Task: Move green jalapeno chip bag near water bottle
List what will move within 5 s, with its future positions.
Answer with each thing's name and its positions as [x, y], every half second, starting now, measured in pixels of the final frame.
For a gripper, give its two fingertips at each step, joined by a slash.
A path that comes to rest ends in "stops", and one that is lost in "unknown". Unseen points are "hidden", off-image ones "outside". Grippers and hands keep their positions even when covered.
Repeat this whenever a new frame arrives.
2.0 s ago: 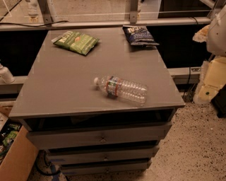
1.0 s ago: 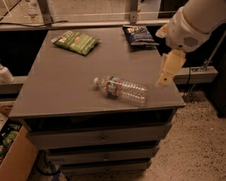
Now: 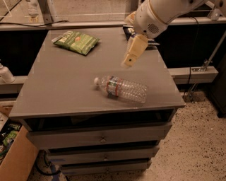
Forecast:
green jalapeno chip bag: [76, 42] [76, 42] [76, 42] [76, 42] [76, 42] [76, 42] [76, 42] [75, 42] [75, 41] [75, 38] [72, 34]
robot gripper: [124, 66]/[125, 21] [117, 63]/[121, 20] [104, 55]/[112, 18] [93, 50]/[104, 19] [84, 51]/[96, 23] [76, 52]/[89, 27] [73, 52]/[84, 30] [76, 51]/[82, 36] [79, 48]/[83, 40] [82, 43]/[84, 36] [82, 34]/[84, 29]

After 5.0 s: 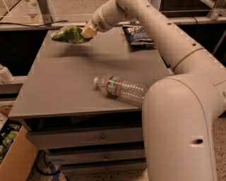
green jalapeno chip bag: [72, 34] [77, 37] [94, 45] [109, 53] [118, 59] [124, 65] [123, 68] [122, 68] [121, 69] [123, 71] [124, 72]
clear plastic water bottle: [122, 89] [122, 89] [122, 89] [122, 89] [122, 89] [122, 89] [122, 89] [122, 89] [122, 89] [121, 91] [118, 95]
robot gripper: [82, 34]/[84, 29] [88, 36]/[90, 30] [105, 45]/[107, 37] [120, 53]/[122, 45] [130, 60]/[131, 52] [136, 66]/[137, 58] [136, 70]/[137, 63] [134, 71]/[136, 63] [134, 71]/[135, 64] [135, 82]/[139, 57] [140, 87]/[145, 46]

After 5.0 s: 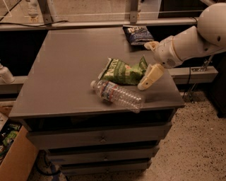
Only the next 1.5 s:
clear plastic water bottle: [118, 95] [116, 99] [117, 98] [119, 95]
robot gripper: [140, 87]/[145, 46] [145, 83]/[152, 41] [151, 80]/[160, 38] [159, 77]/[168, 35]

